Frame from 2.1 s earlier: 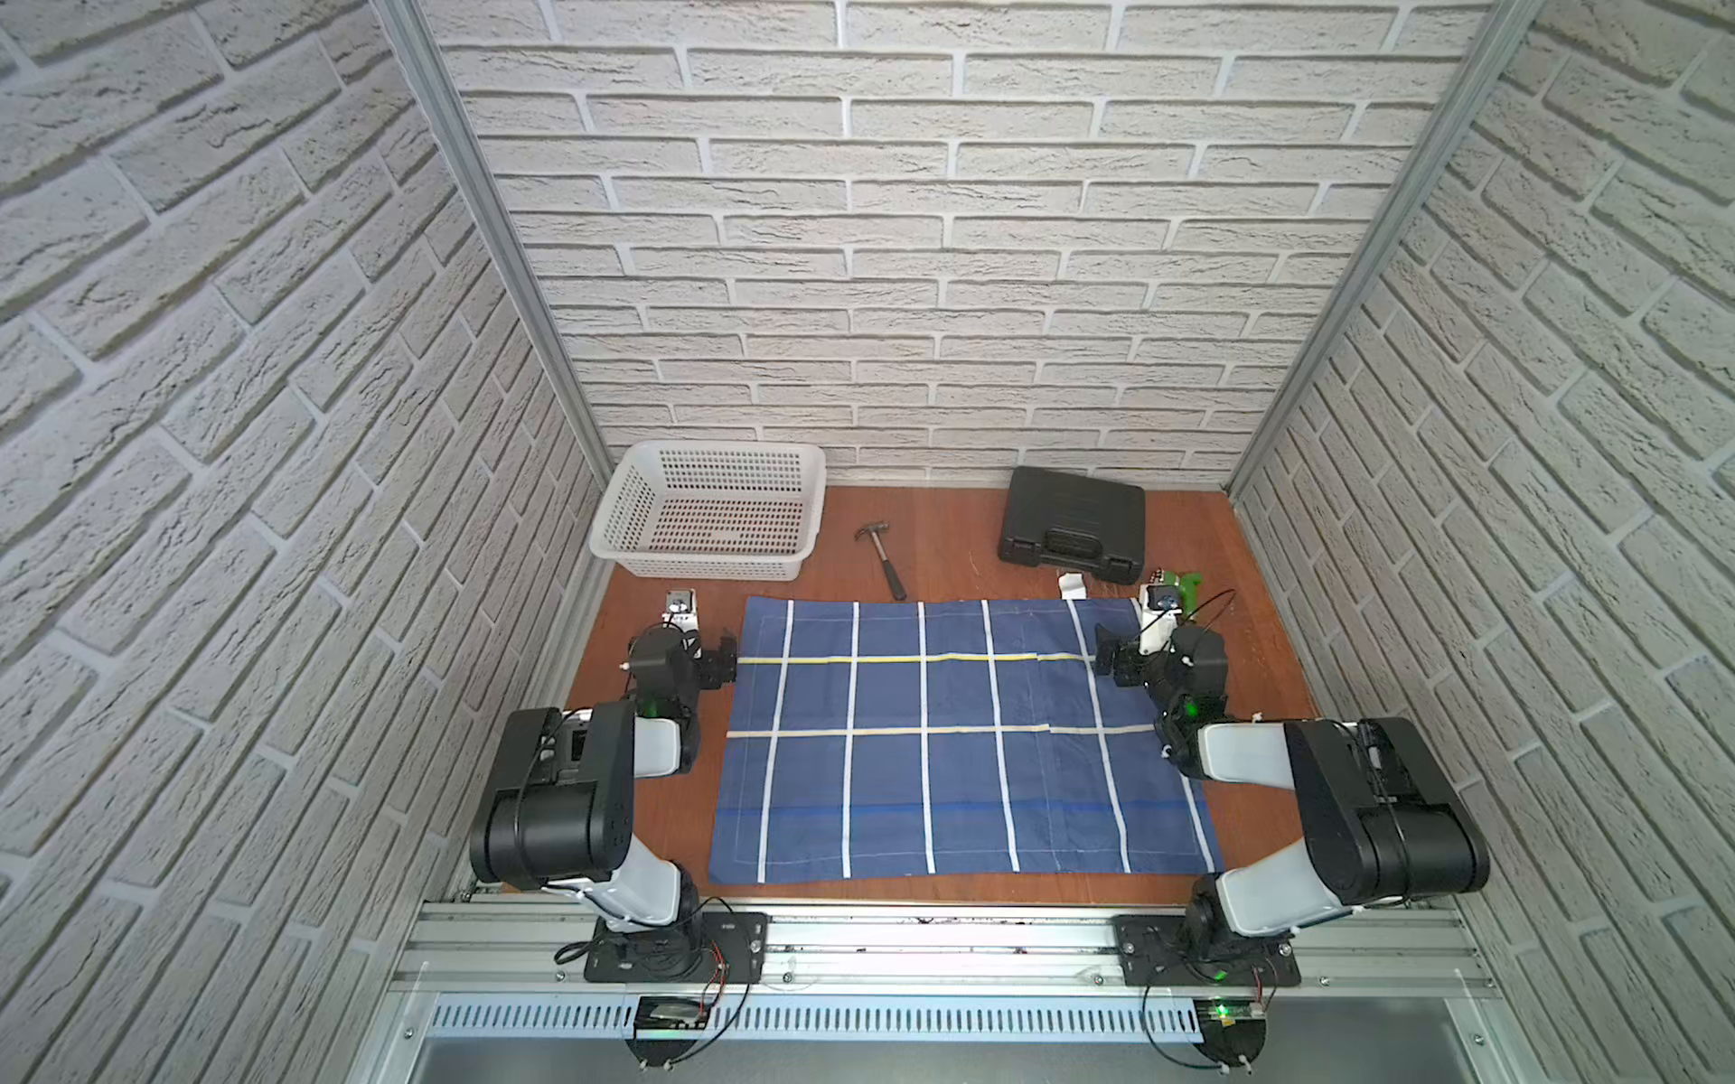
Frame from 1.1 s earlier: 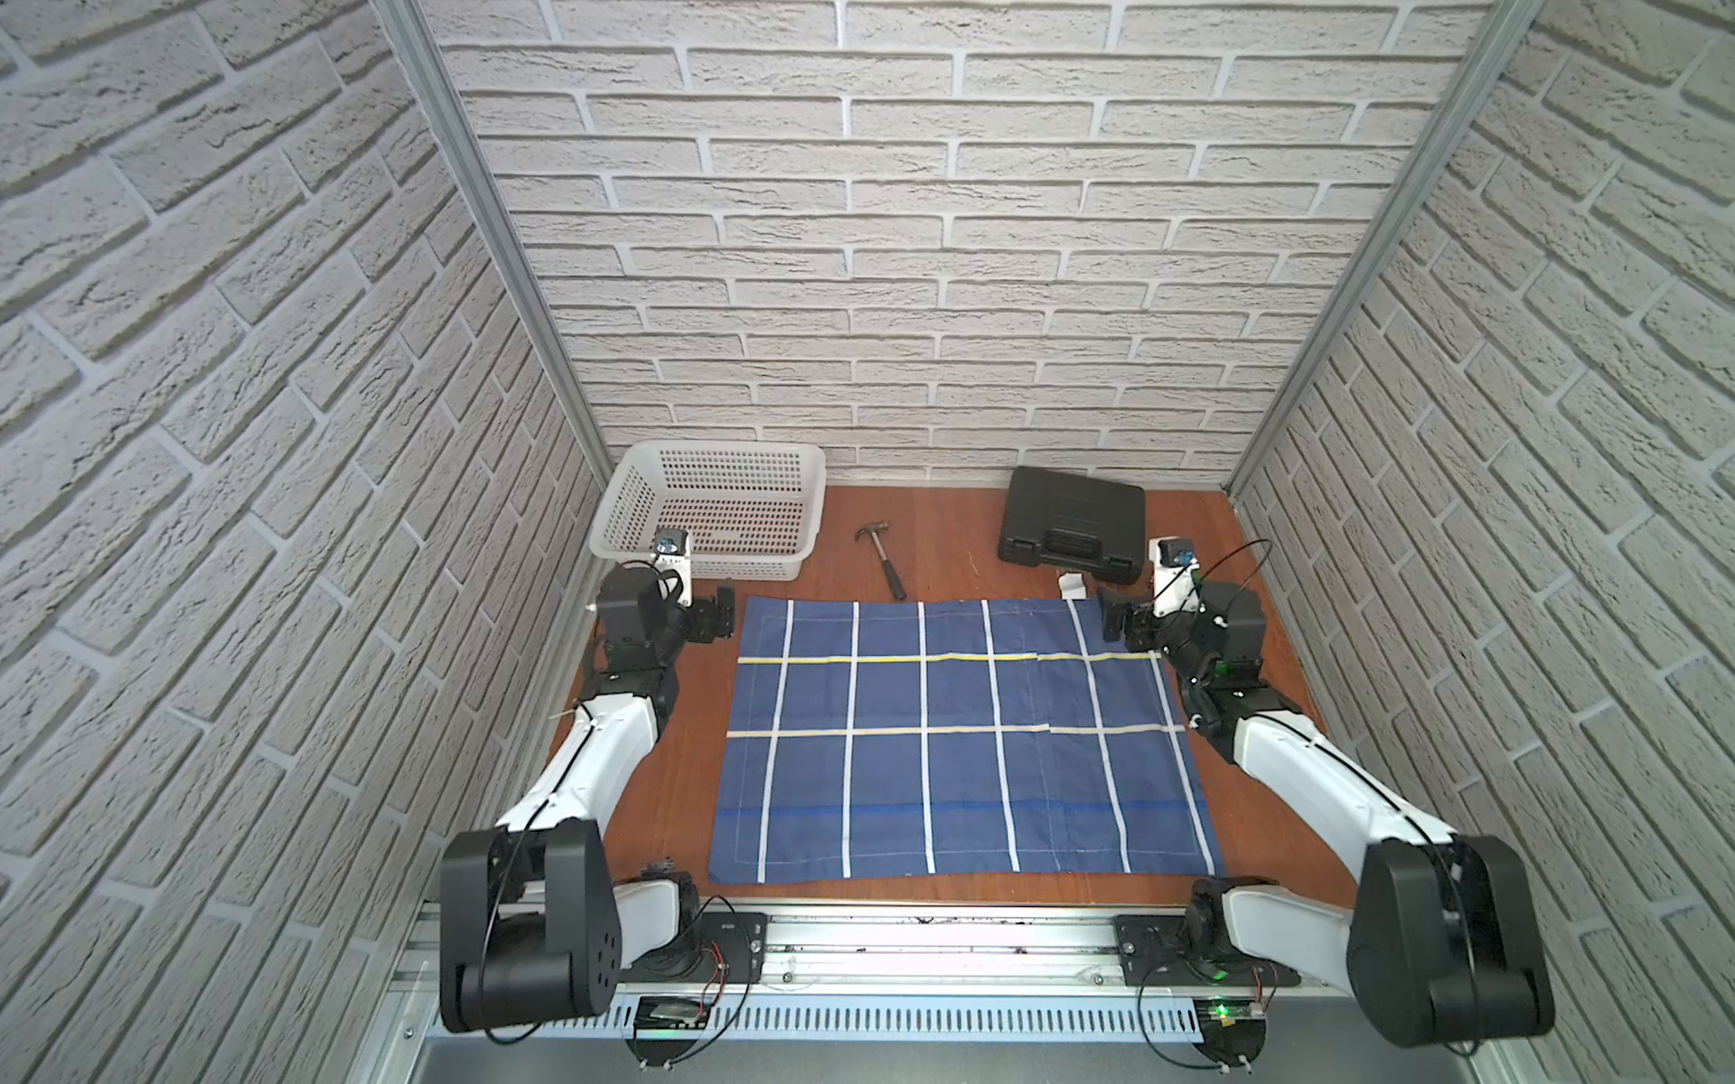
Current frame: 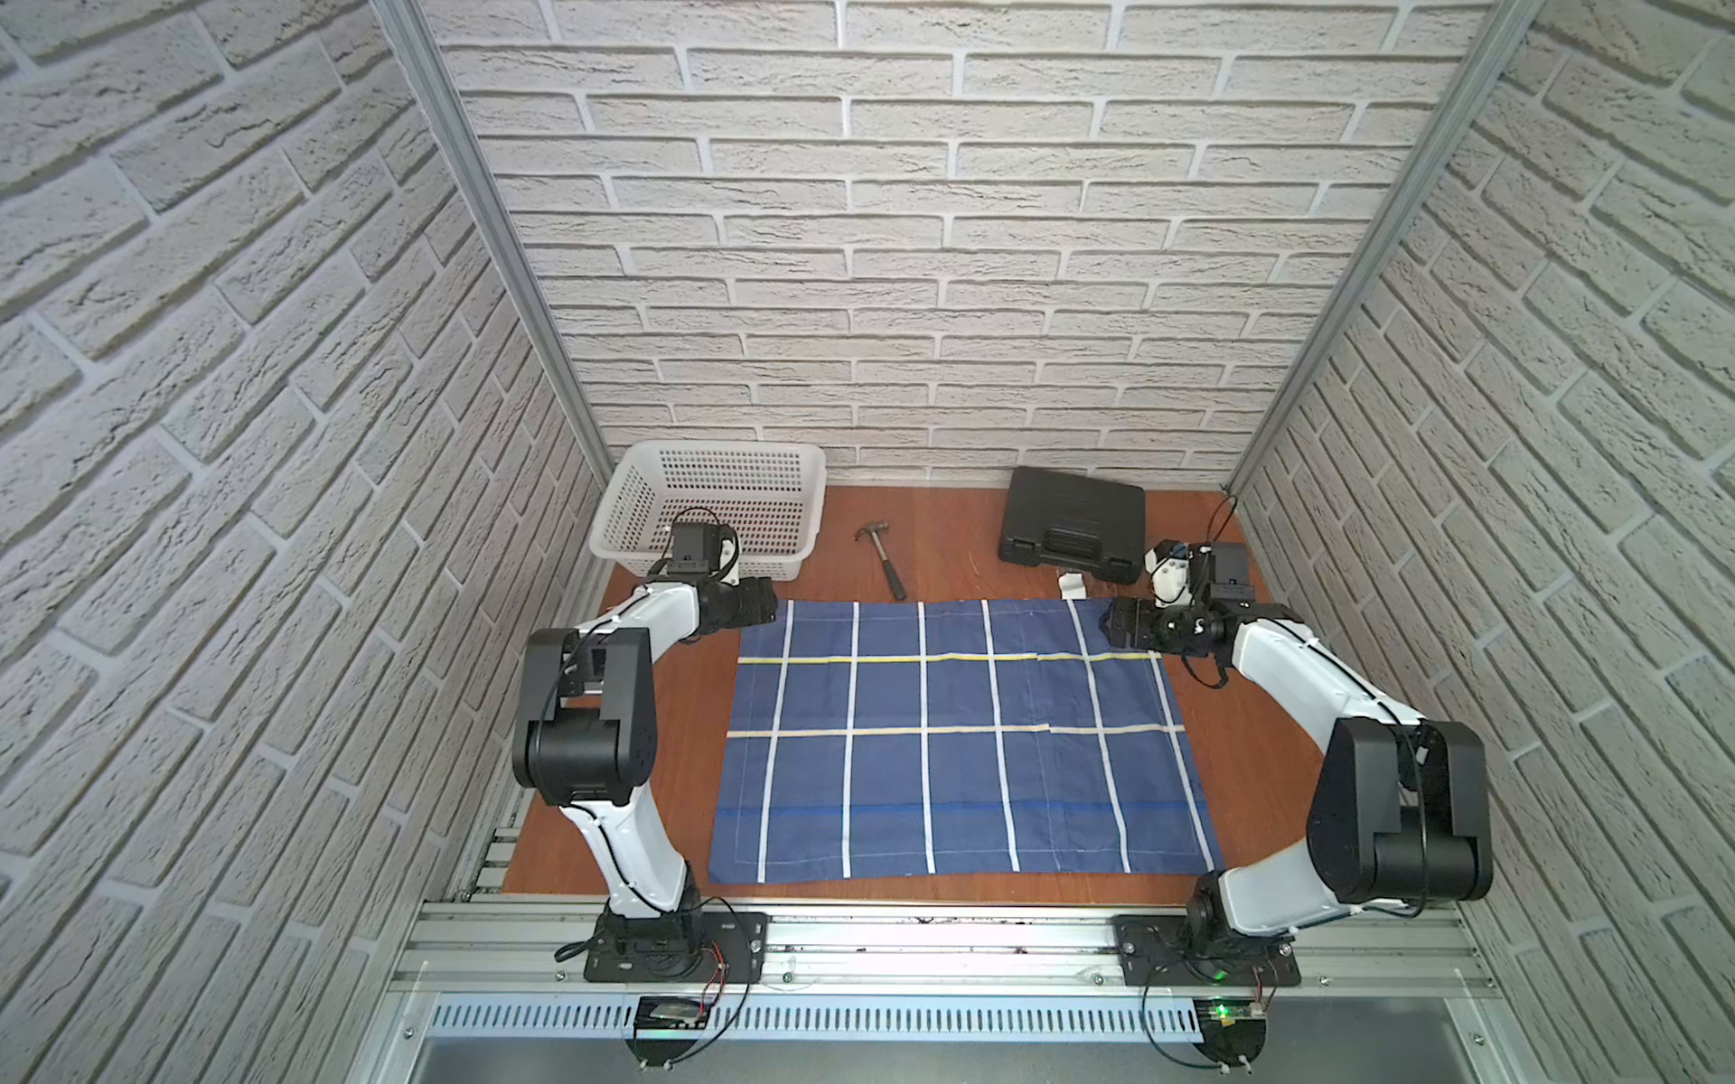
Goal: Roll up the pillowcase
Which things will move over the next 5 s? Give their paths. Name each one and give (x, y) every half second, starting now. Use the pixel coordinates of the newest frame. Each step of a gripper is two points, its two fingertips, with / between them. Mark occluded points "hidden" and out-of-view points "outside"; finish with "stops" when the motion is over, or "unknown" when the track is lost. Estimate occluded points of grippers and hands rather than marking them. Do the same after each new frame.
blue checked pillowcase: (957, 740) (957, 740) (957, 740) (957, 740) (957, 743) (957, 746) (957, 748) (956, 746) (946, 723) (933, 690) (932, 702)
robot's left gripper: (730, 611)/(775, 603) (746, 609)/(773, 603) (768, 612)/(768, 612) (766, 614)/(766, 614) (756, 642)/(756, 642) (745, 644)/(745, 644) (740, 653)/(740, 653) (738, 656)/(738, 656) (718, 619)/(718, 619) (694, 564)/(694, 564) (693, 621)/(693, 621)
robot's right gripper: (1102, 623)/(1157, 630) (1110, 622)/(1166, 630) (1111, 625)/(1167, 633) (1115, 621)/(1172, 627) (1118, 625)/(1170, 631) (1109, 615)/(1153, 622) (1095, 599)/(1128, 603) (1105, 603)/(1106, 604) (1120, 566)/(1121, 566) (1125, 531)/(1126, 531) (1141, 581)/(1143, 581)

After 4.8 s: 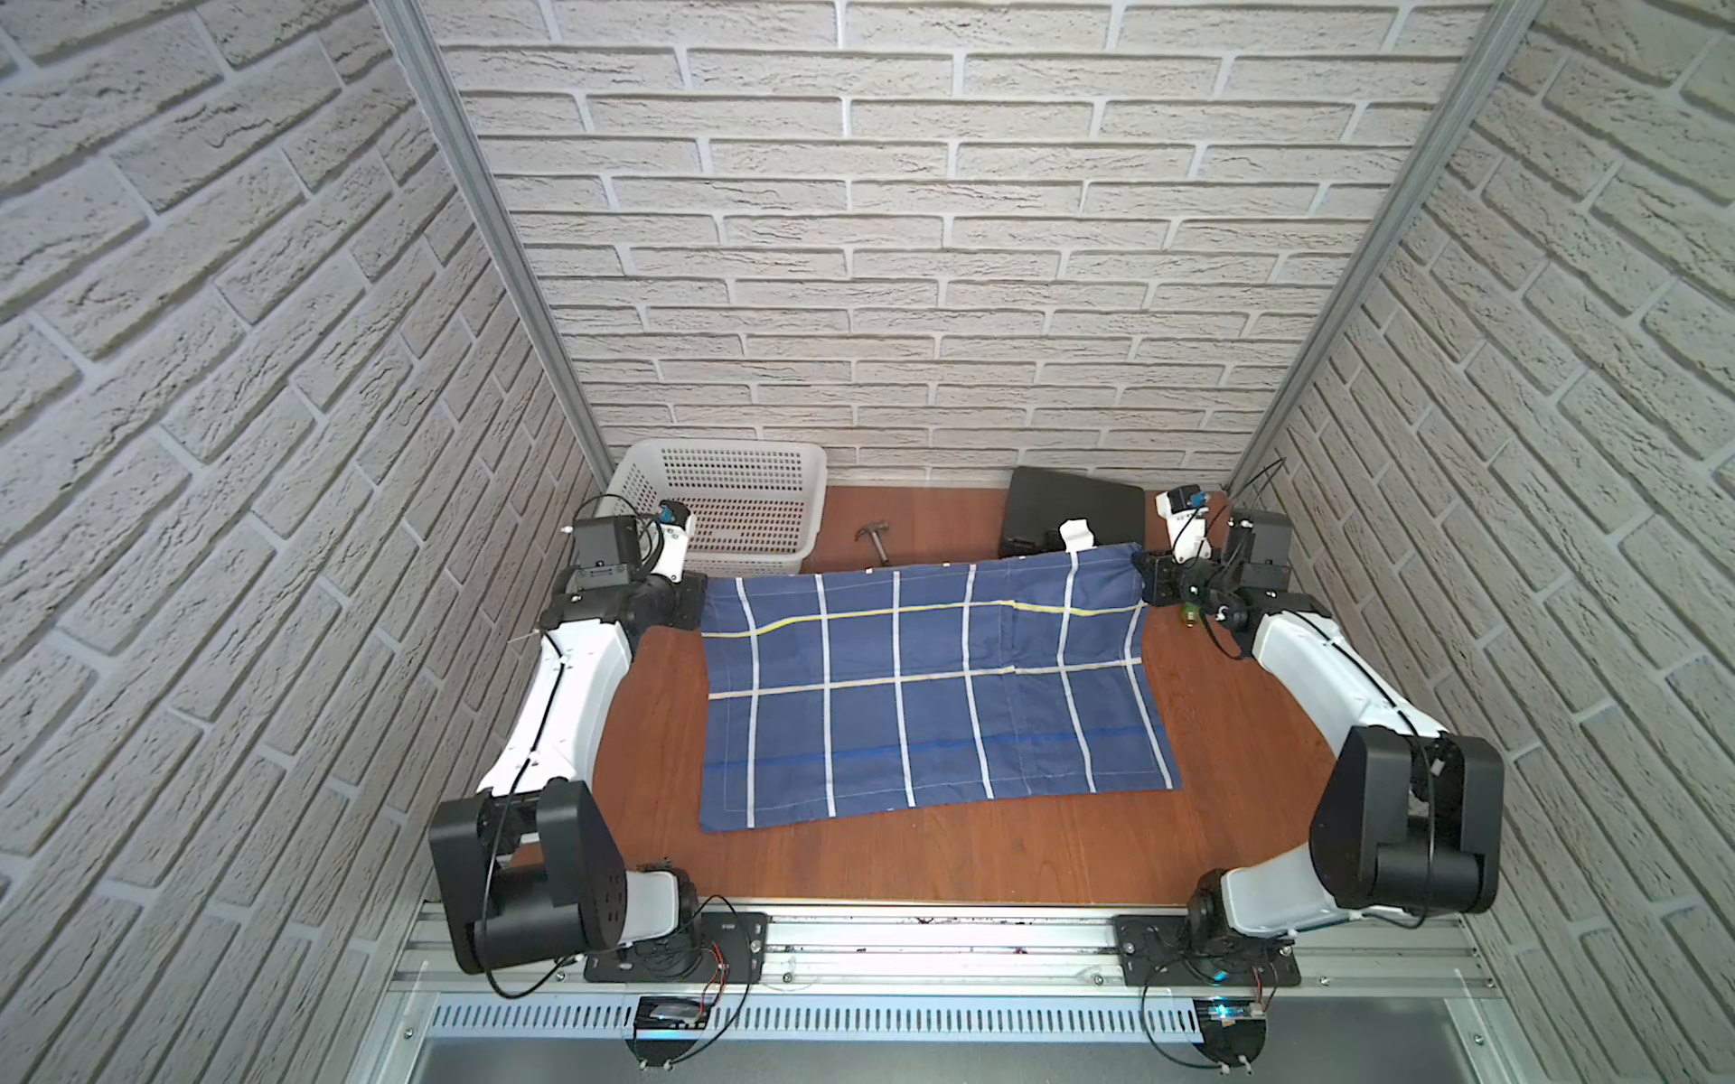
blue checked pillowcase: (930, 683) (936, 725) (939, 736) (942, 743) (946, 737) (946, 698) (946, 703) (948, 732) stops
robot's left gripper: (694, 587)/(694, 587) (689, 672)/(689, 672) (705, 739)/(705, 739) (710, 762)/(710, 762) (715, 758)/(715, 758) (714, 614)/(714, 614) (718, 623)/(718, 623) (723, 732)/(723, 732) (719, 760)/(719, 760) (725, 771)/(725, 771) (719, 775)/(722, 786)
robot's right gripper: (1135, 557)/(1136, 557) (1152, 653)/(1153, 652) (1162, 712)/(1164, 711) (1159, 760)/(1161, 757) (1169, 726)/(1169, 725) (1146, 567)/(1147, 566) (1153, 591)/(1153, 590) (1164, 699)/(1165, 698) (1170, 731)/(1171, 730) (1170, 754)/(1171, 751) (1197, 772)/(1210, 746)

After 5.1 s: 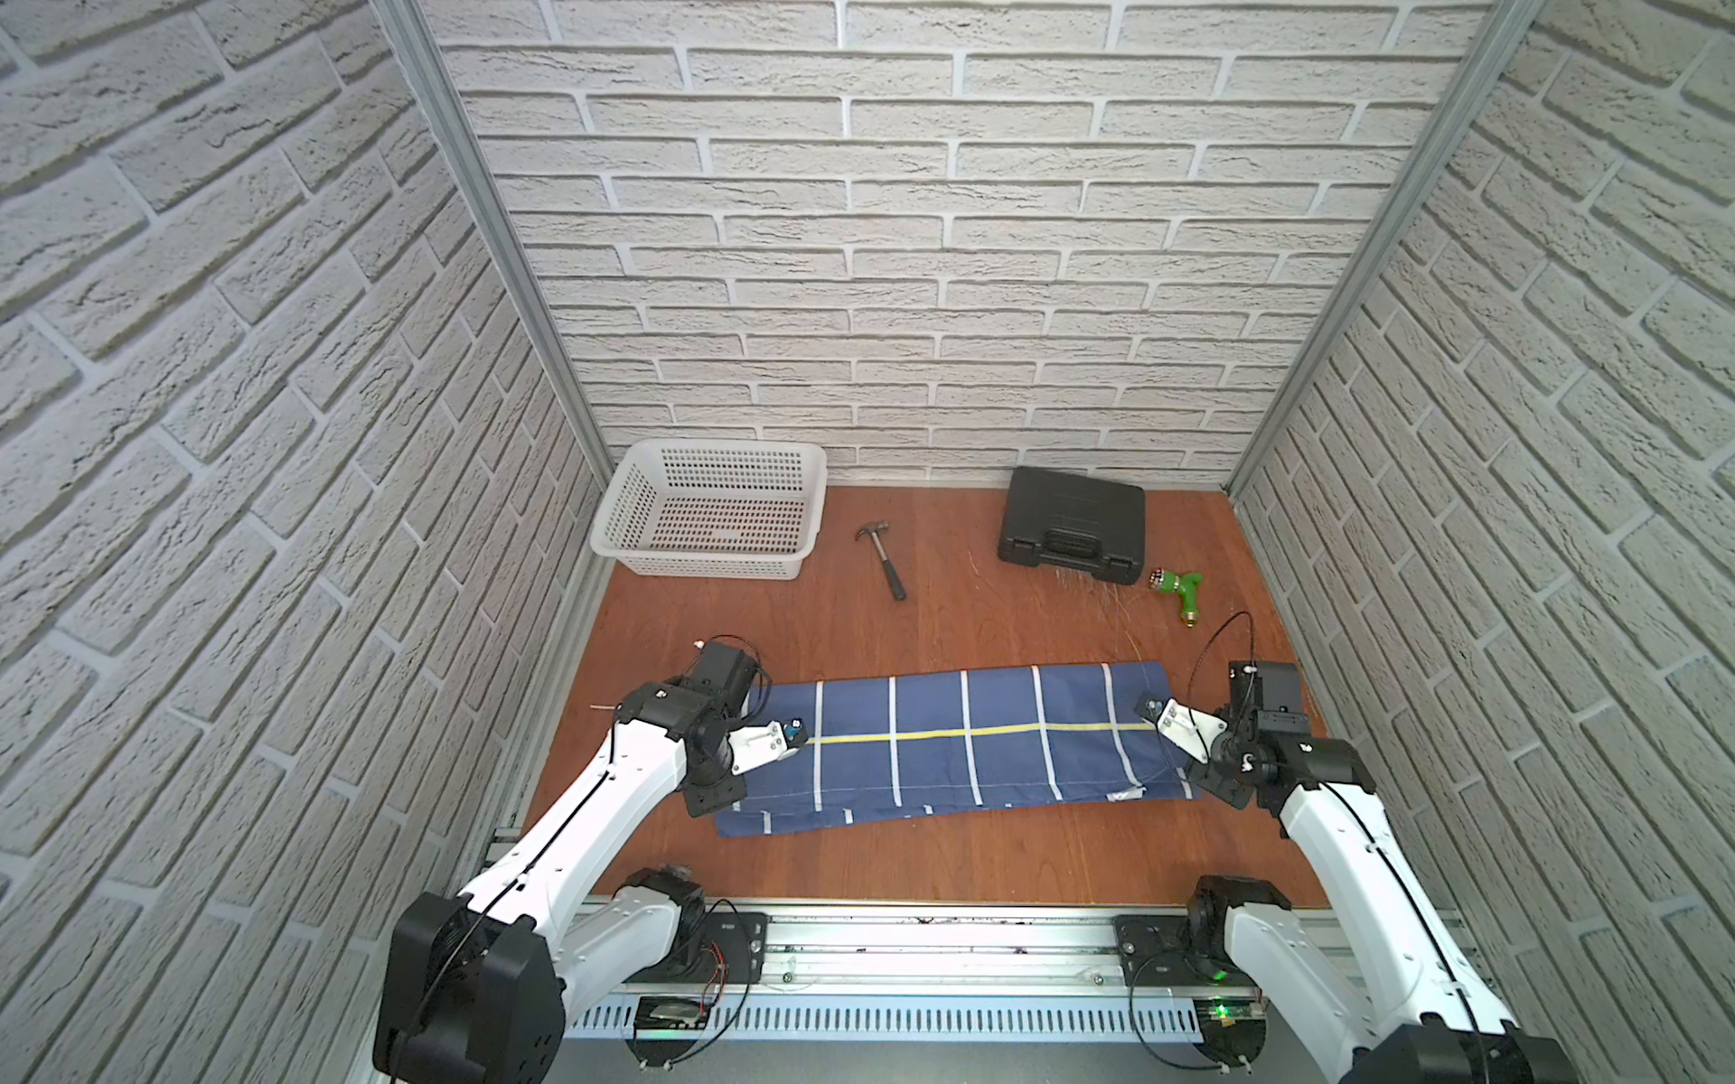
robot's left gripper: (716, 772)/(721, 791) (742, 756)/(749, 792) (791, 753)/(795, 792) (792, 755)/(797, 795) (788, 757)/(794, 798) stops
robot's right gripper: (1201, 764)/(1216, 737) (1162, 684)/(1195, 672) (1174, 764)/(1210, 786) (1167, 780)/(1192, 803) (1176, 788)/(1180, 793) (1178, 757)/(1179, 758) (1186, 751)/(1205, 768) (1172, 777)/(1186, 791) (1180, 760)/(1190, 770) stops

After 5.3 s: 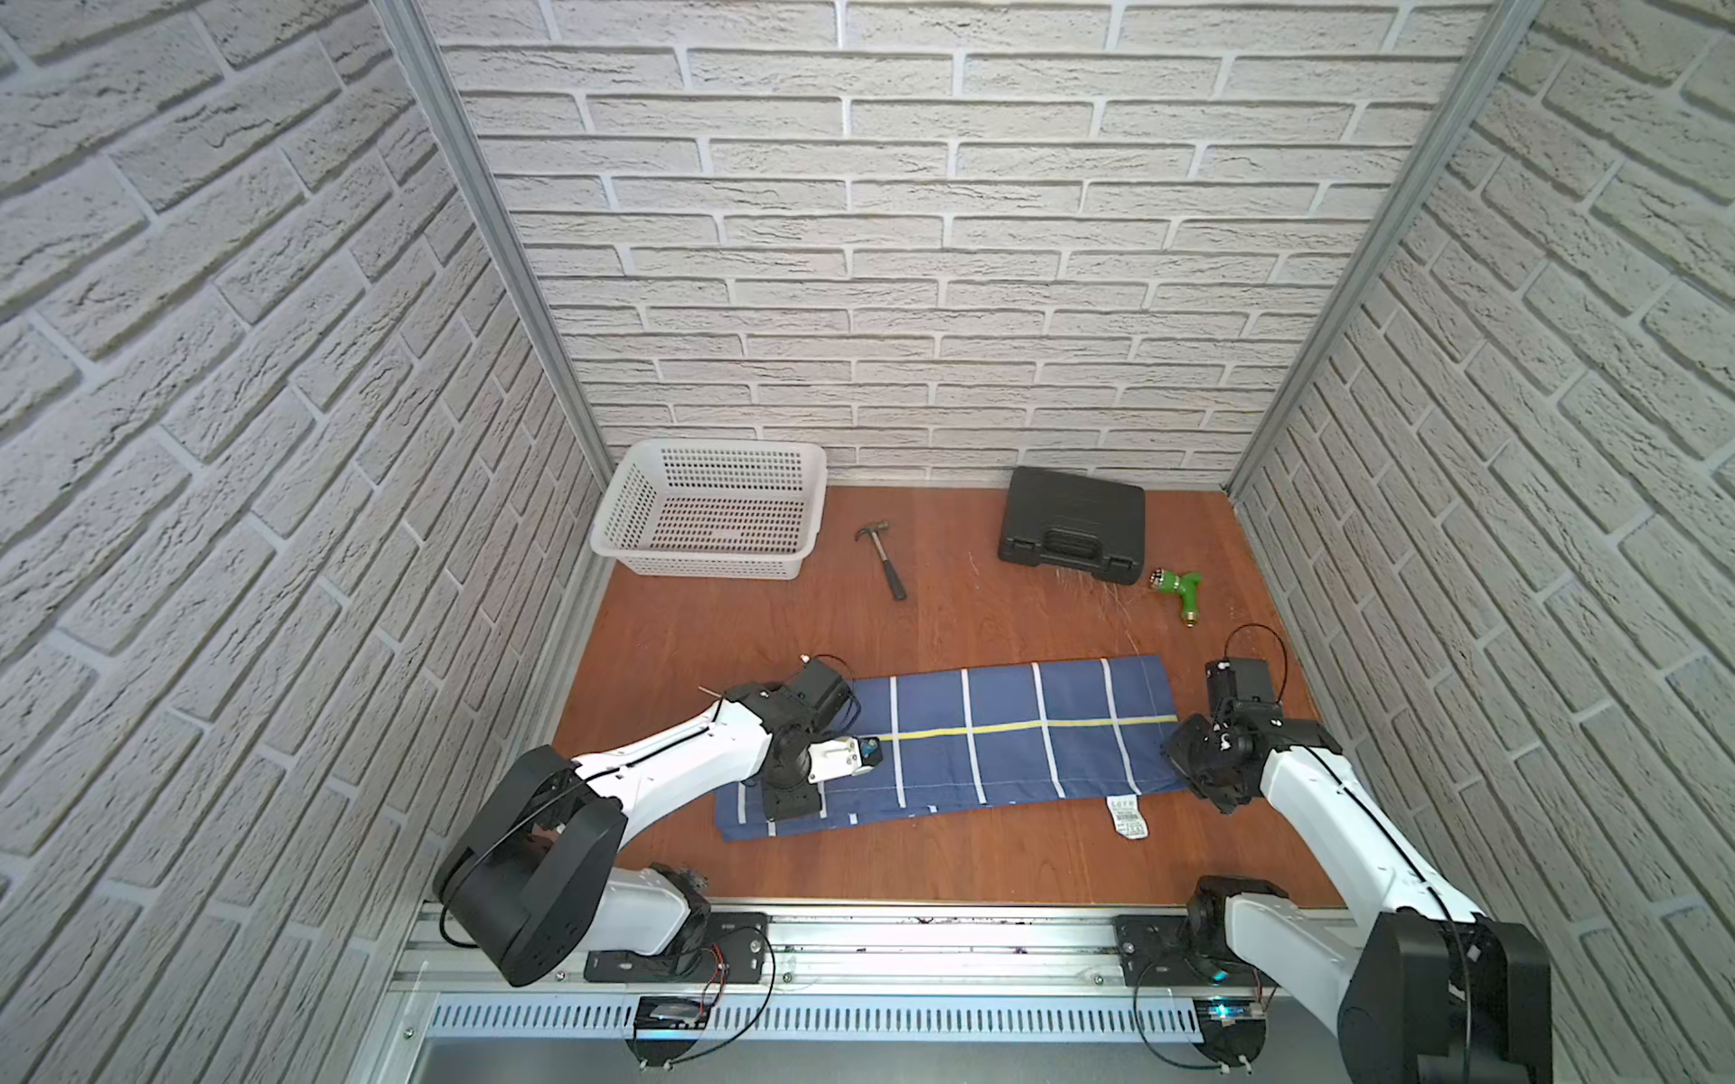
robot's left gripper: (795, 768)/(801, 809) (793, 768)/(800, 809) (798, 772)/(806, 813) (795, 783)/(803, 824) (793, 777)/(802, 818) (816, 684)/(852, 713) (738, 798)/(779, 785) (757, 807)/(786, 795) (742, 789)/(768, 778) (773, 714)/(815, 710) (962, 673)/(998, 693)
robot's right gripper: (1179, 767)/(1184, 772) (1177, 743)/(1178, 743) (1182, 729)/(1183, 730) (1186, 749)/(1197, 759) (1160, 677)/(1189, 697) (1127, 731)/(1156, 750) (1145, 756)/(1176, 779) (1159, 706)/(1206, 725) (1145, 709)/(1186, 726) (1135, 709)/(1159, 723) (1143, 713)/(1147, 715)

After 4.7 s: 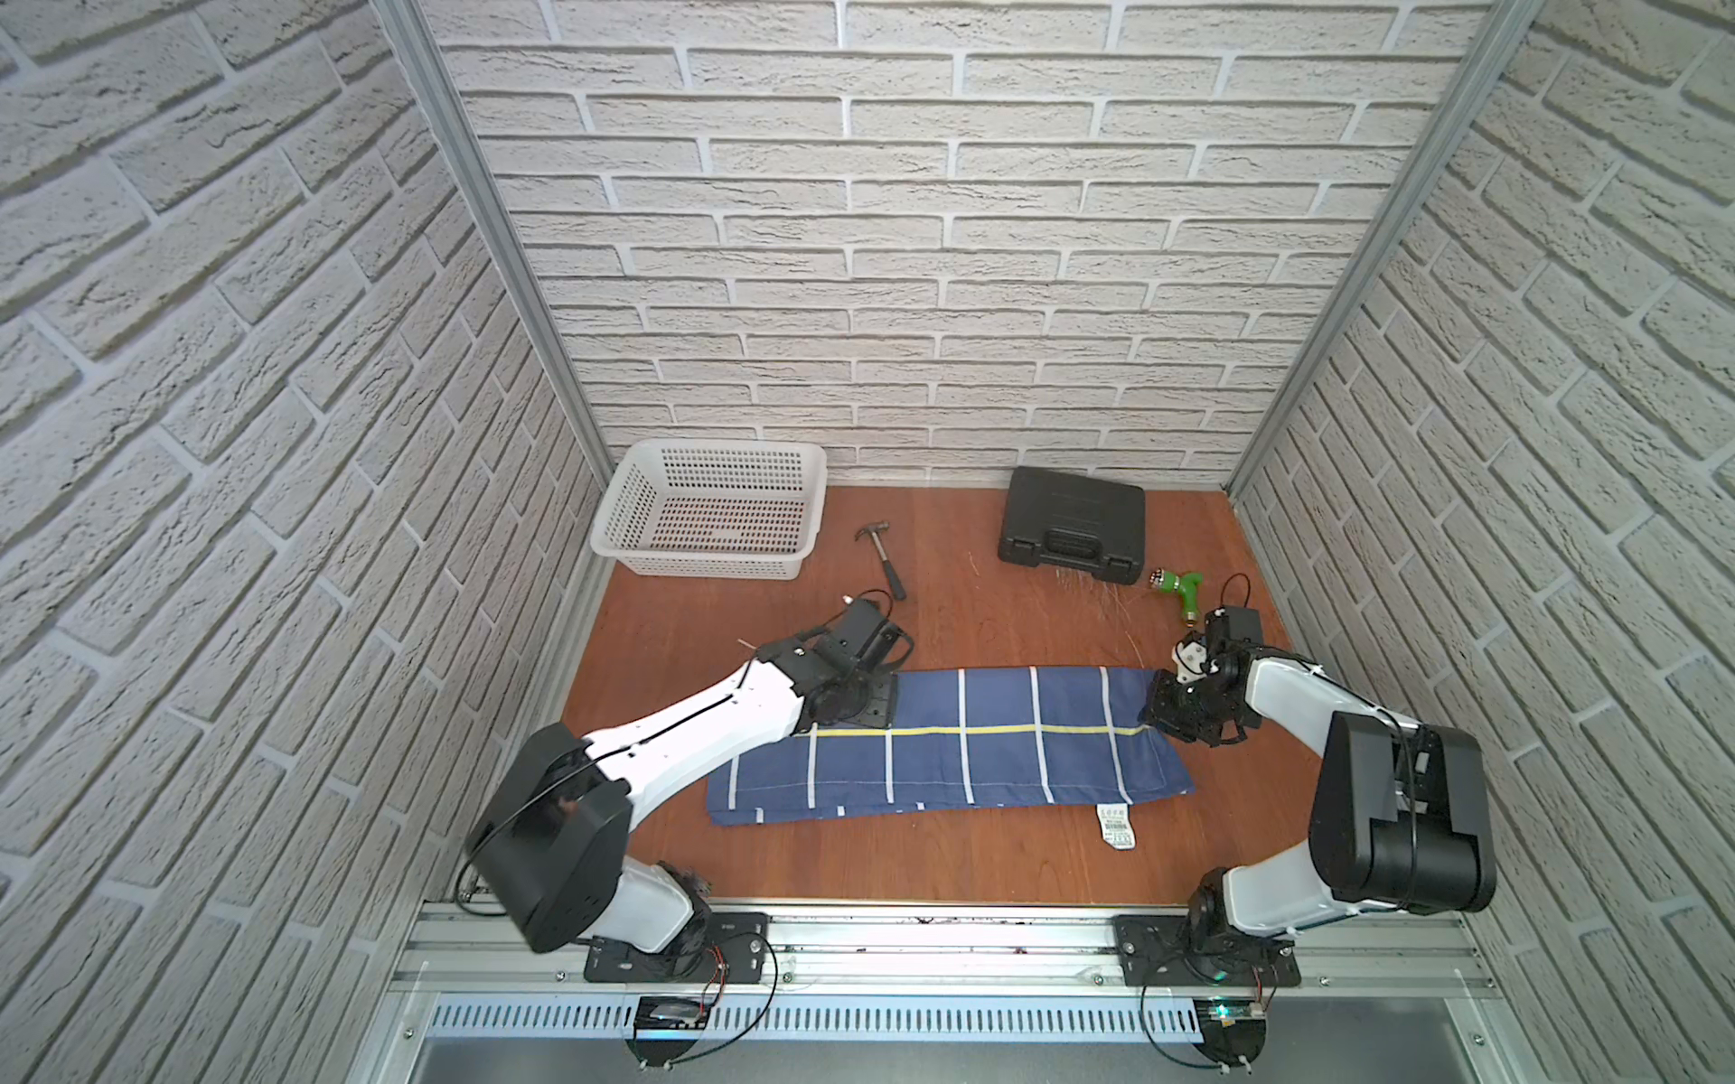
blue checked pillowcase: (949, 740) (949, 740) (939, 740) (918, 740) stops
robot's left gripper: (845, 693)/(887, 700) (1013, 671)/(1046, 695) (1018, 680)/(1049, 702) (988, 677)/(1020, 697) (979, 670)/(1011, 686) (1001, 649)/(1031, 661) (1015, 674)/(1034, 679) (1032, 676)/(1032, 676) (1033, 653)/(1033, 653) (1025, 662)/(1025, 662) (1021, 668)/(1021, 668)
robot's right gripper: (1139, 718)/(1148, 723) (1141, 711)/(1144, 713) (1105, 710)/(1116, 714) (1062, 706)/(1073, 711) (1030, 701)/(1055, 710) (1065, 681)/(1092, 692) (1060, 746)/(1094, 747) (1044, 754)/(1079, 750) (1039, 753)/(1064, 750) (1039, 765)/(1054, 763) (1067, 715)/(1081, 717)

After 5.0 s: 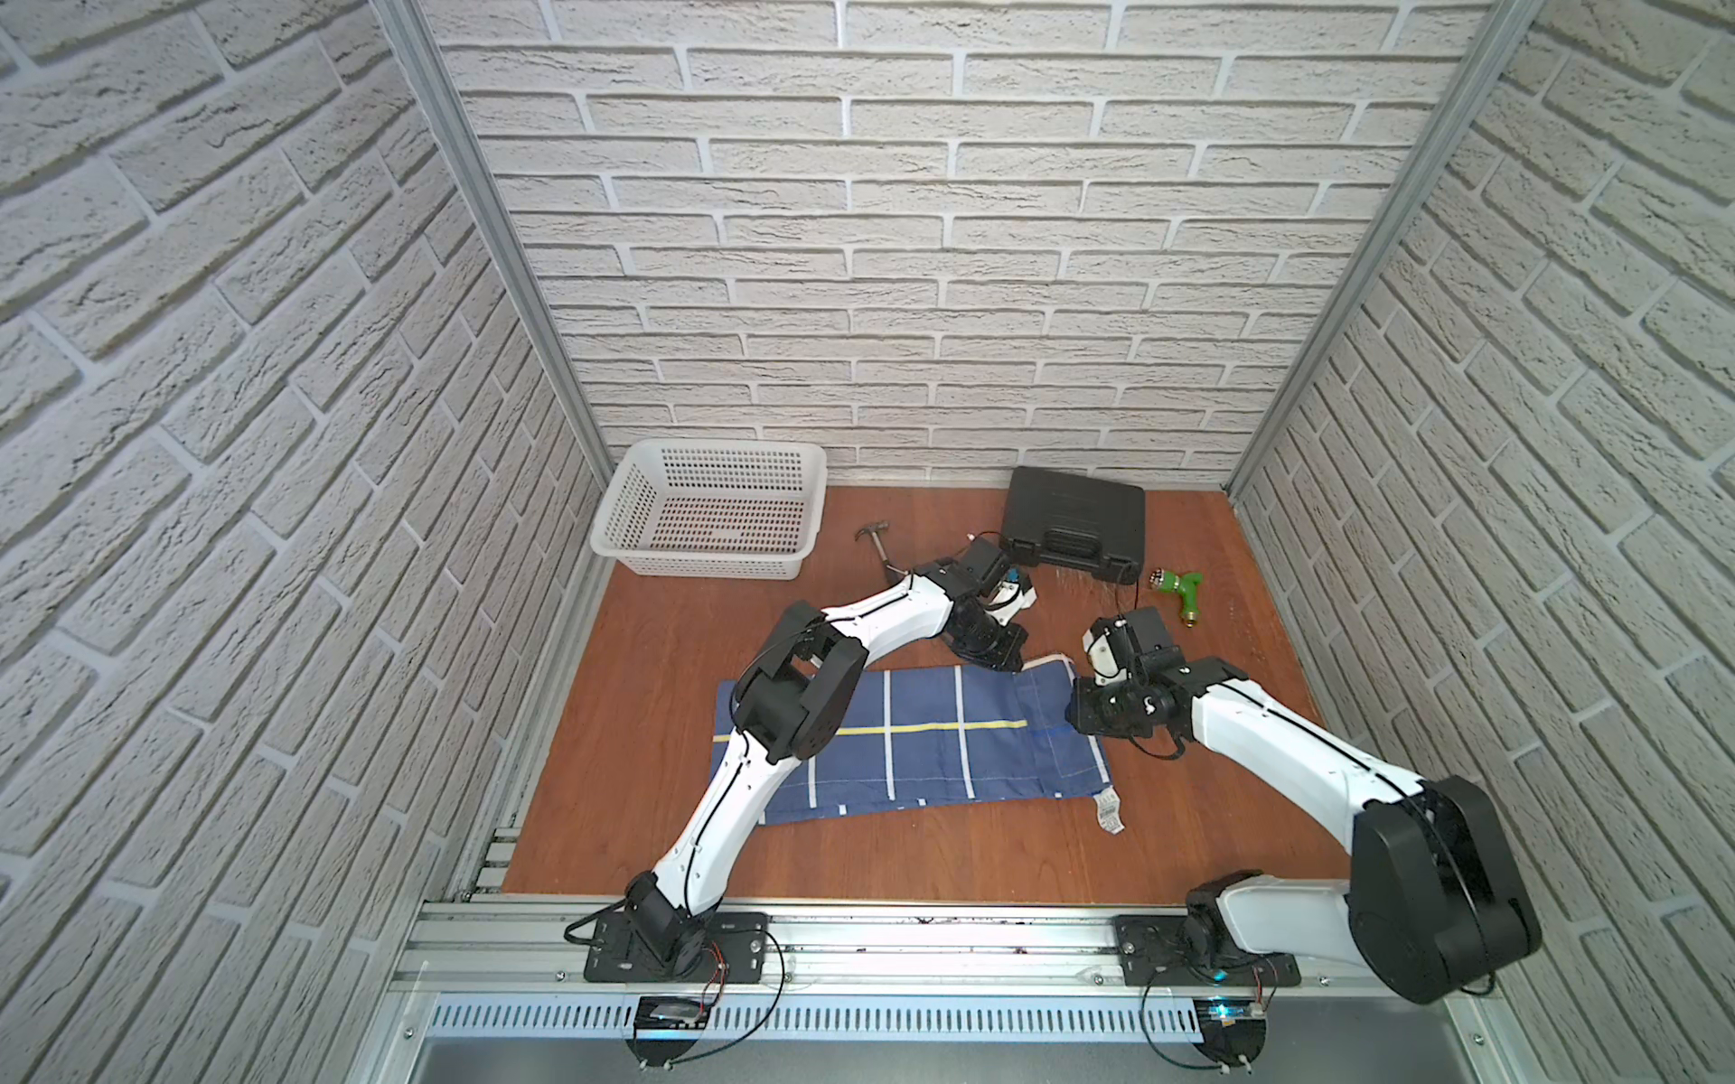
blue checked pillowcase: (911, 737) (911, 737) (911, 735) (911, 734) (911, 734) (911, 732) (907, 734) (892, 737) (869, 738) stops
robot's left gripper: (1021, 668)/(1021, 668) (1020, 667)/(1020, 667) (1021, 665)/(1023, 666) (1021, 663)/(1028, 665) (1018, 662)/(1025, 664) (1015, 660)/(1025, 663) (992, 634)/(1015, 642) (928, 651)/(953, 657) (890, 672)/(916, 677) stops
robot's right gripper: (1067, 715)/(1081, 717) (1079, 747)/(1092, 750) (1096, 772)/(1109, 774) (1090, 714)/(1119, 721) (1071, 699)/(1097, 709) (1078, 702)/(1079, 702) (1070, 703)/(1075, 705) (1021, 694)/(1030, 696) (968, 698)/(978, 699) (934, 704)/(941, 705) (926, 695)/(944, 696)

